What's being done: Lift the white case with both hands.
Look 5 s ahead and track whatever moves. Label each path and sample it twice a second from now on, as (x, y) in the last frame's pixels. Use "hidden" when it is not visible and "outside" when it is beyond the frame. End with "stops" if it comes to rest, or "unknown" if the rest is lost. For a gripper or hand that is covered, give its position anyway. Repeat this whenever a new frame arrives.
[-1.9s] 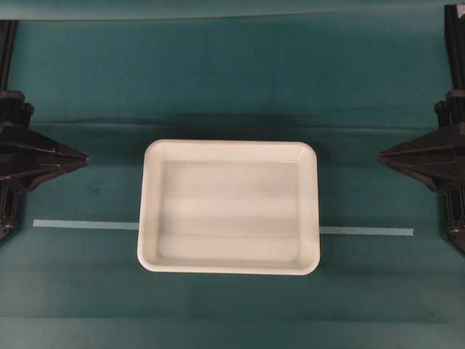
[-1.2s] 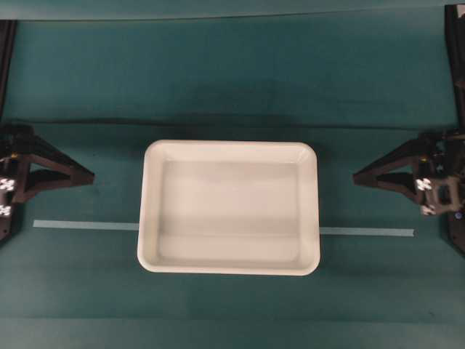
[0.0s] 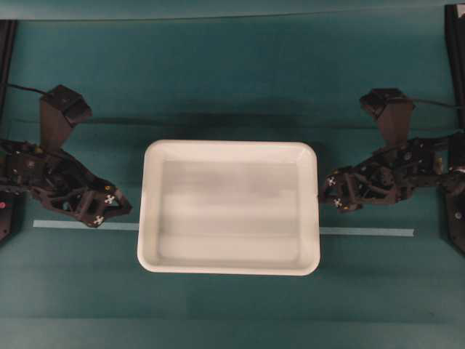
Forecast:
robot's left gripper: (110, 195) (127, 198) (138, 199) (139, 195) (141, 195) (142, 195) (144, 196) (145, 198) (146, 197) (150, 196) (146, 194)
robot's right gripper: (340, 193) (324, 198) (318, 198) (315, 196) stops

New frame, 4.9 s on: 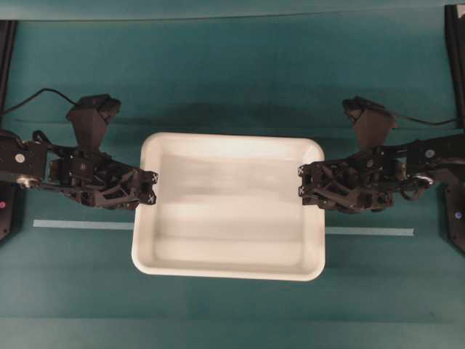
white rectangular case: (230, 206) (235, 204) (239, 201) (238, 195) (238, 191) (240, 187) (242, 183) (239, 174) (238, 166) (238, 163) (239, 160)
robot's left gripper: (146, 194) (150, 194) (148, 192) (143, 184) (138, 180) (133, 179) (130, 175) (123, 162) (116, 148) (110, 139) (112, 141)
robot's right gripper: (314, 196) (322, 198) (328, 187) (332, 181) (333, 172) (342, 167) (343, 159) (347, 151) (348, 143) (353, 131) (353, 135)

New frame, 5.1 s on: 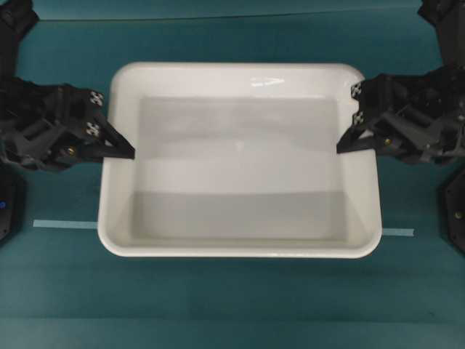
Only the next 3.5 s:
white rectangular case: (239, 159) (241, 176) (247, 187) (244, 193) (238, 198) (233, 204) (231, 204) (229, 205)
robot's left gripper: (117, 147) (127, 165) (138, 175) (140, 183) (138, 192) (137, 196) (138, 199) (135, 199)
robot's right gripper: (353, 141) (344, 166) (349, 179) (337, 184) (331, 189) (321, 192) (316, 194) (315, 194)

